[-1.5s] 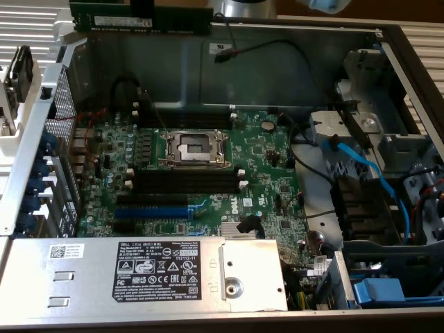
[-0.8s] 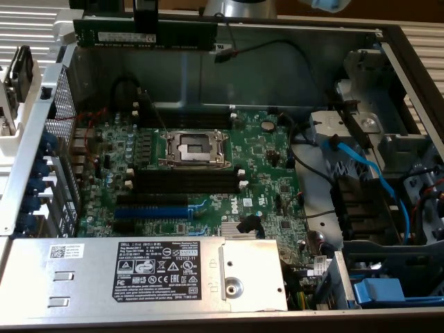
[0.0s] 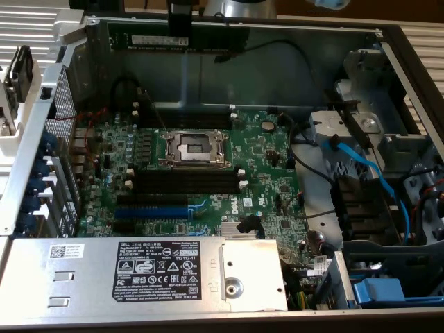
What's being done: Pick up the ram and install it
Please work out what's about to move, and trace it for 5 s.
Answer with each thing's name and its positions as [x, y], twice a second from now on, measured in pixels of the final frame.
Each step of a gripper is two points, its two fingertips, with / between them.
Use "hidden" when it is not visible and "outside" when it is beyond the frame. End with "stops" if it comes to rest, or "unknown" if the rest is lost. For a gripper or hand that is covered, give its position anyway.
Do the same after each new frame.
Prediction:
green RAM stick: [179, 38] [185, 40] [190, 43] [196, 45] [199, 47] [199, 50] [199, 54] [199, 62] [194, 71] [191, 80] [190, 90]
gripper: [178, 30]/[179, 32] [198, 32]/[198, 34] [199, 39]/[199, 40] [199, 39]/[199, 40] [199, 39]/[199, 40] [199, 40]/[199, 41] [198, 46]/[199, 47] [198, 54]/[198, 55] [193, 64]/[193, 65] [190, 74]/[190, 76] [190, 85]/[190, 86]

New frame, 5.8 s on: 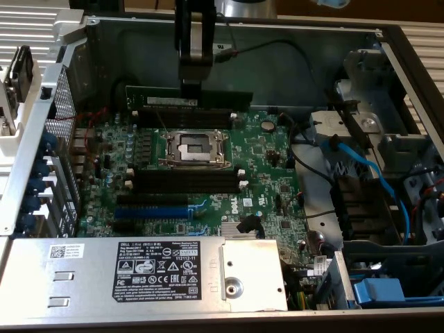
green RAM stick: [189, 99] [187, 105] [187, 111] [187, 116] [186, 122] [187, 129] [187, 136] [188, 142] [190, 147] [191, 151] [191, 153]
gripper: [189, 94]/[189, 95] [187, 100]/[187, 101] [186, 105]/[186, 107] [186, 112]/[186, 113] [186, 118]/[186, 119] [186, 125]/[186, 126] [187, 133]/[187, 134] [188, 140]/[188, 141] [188, 144]/[188, 145] [191, 146]/[191, 148] [191, 148]/[191, 149]

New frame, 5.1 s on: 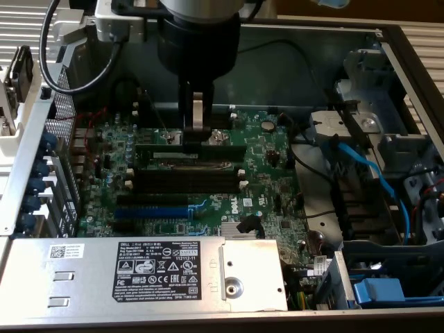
green RAM stick: [191, 153] [190, 157] [190, 160] [189, 163] [189, 164] stops
gripper: [191, 149]/[191, 150] [189, 155]/[189, 156] [189, 157]/[189, 158] [189, 160]/[189, 161] stops

